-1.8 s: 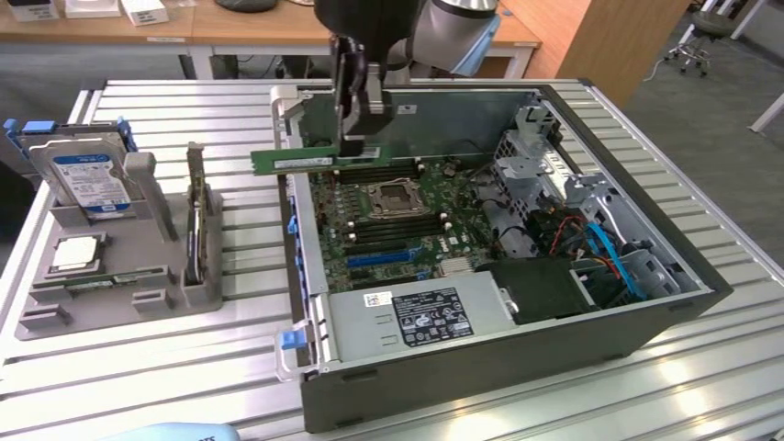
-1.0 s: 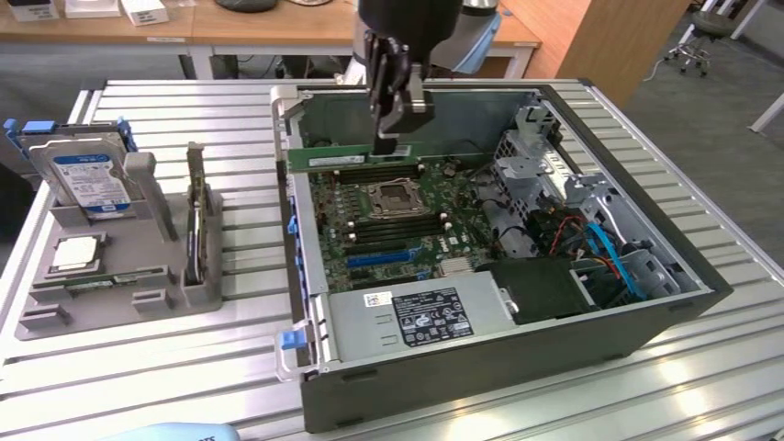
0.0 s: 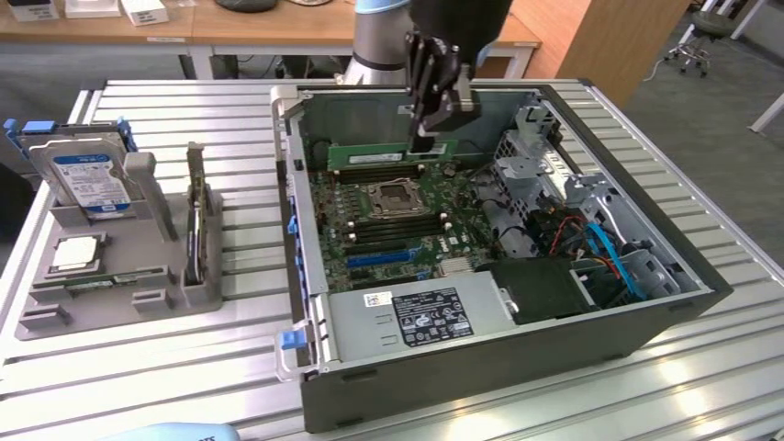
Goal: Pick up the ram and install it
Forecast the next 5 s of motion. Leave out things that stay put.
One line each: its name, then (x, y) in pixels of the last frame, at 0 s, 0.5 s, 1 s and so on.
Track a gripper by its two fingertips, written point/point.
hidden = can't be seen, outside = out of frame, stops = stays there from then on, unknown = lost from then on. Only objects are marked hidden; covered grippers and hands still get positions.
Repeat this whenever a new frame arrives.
green RAM stick: (392, 154) (411, 153) (429, 153) (443, 152) (443, 151) (442, 148) (439, 143) (435, 138) (431, 134) (429, 129) (426, 125)
gripper: (417, 147)/(417, 148) (436, 146)/(436, 147) (454, 145)/(454, 146) (466, 145)/(467, 146) (466, 145)/(467, 146) (464, 141)/(464, 142) (460, 136)/(461, 137) (457, 131)/(458, 132) (455, 127)/(455, 128) (452, 122)/(453, 123) (450, 118)/(450, 119)

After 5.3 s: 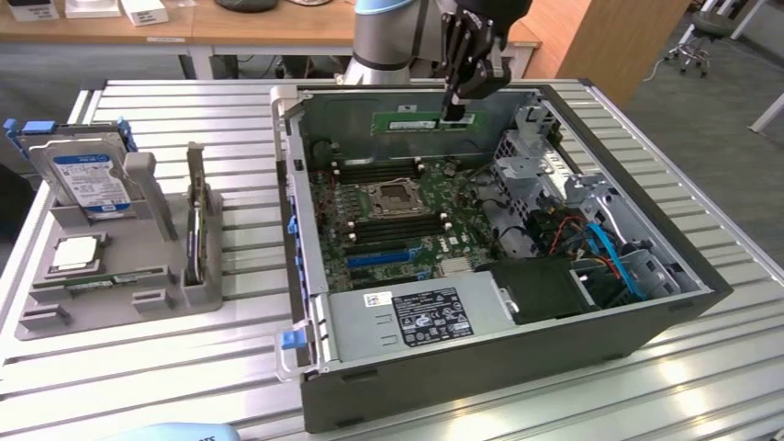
green RAM stick: (425, 123) (425, 123) (424, 126) (424, 131) (423, 137) (422, 143) (421, 148) (420, 148) (420, 148) (420, 150) (419, 155)
gripper: (448, 116)/(449, 117) (448, 116)/(449, 117) (447, 120)/(448, 121) (446, 126)/(446, 127) (444, 133)/(444, 133) (442, 138)/(443, 139) (441, 143)/(441, 144) (441, 143)/(441, 144) (441, 143)/(441, 144) (441, 144)/(441, 145) (439, 149)/(440, 150)

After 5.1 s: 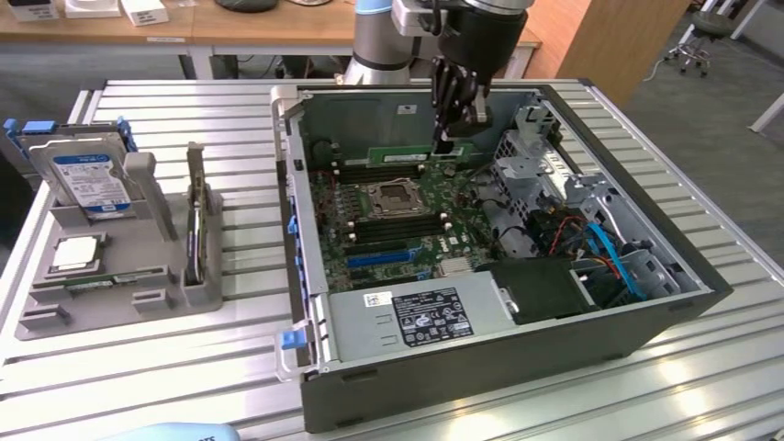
green RAM stick: (419, 156) (418, 161) (416, 166) (415, 171) (415, 175) (414, 180) (413, 184) (412, 187) (411, 189) stops
gripper: (439, 150)/(439, 151) (438, 156)/(438, 157) (436, 161)/(437, 162) (435, 167)/(435, 168) (433, 172)/(434, 173) (432, 176)/(433, 177) (431, 179)/(432, 180) (430, 183)/(431, 183) stops

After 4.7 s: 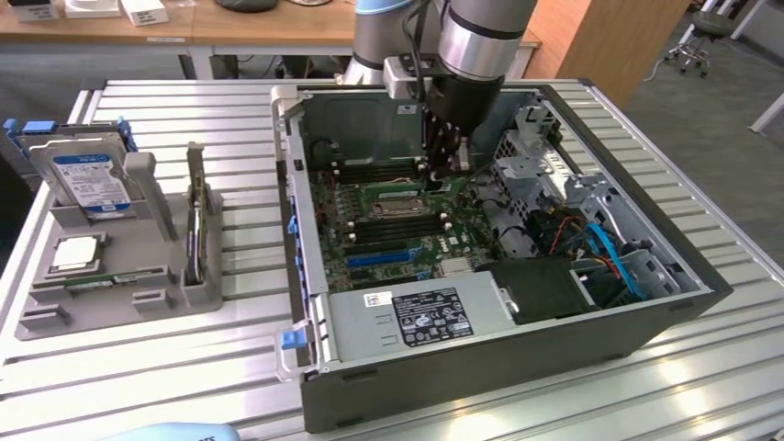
green RAM stick: (410, 192) (410, 194) (410, 197) (410, 197) (410, 199) (410, 201) (410, 203) (409, 206) (408, 208) stops
gripper: (429, 187)/(429, 188) (430, 189)/(430, 190) (431, 192)/(431, 193) (431, 192)/(431, 193) (431, 193)/(431, 194) (430, 195)/(430, 196) (429, 198)/(429, 199) (428, 201)/(429, 202) (427, 203)/(428, 204) stops

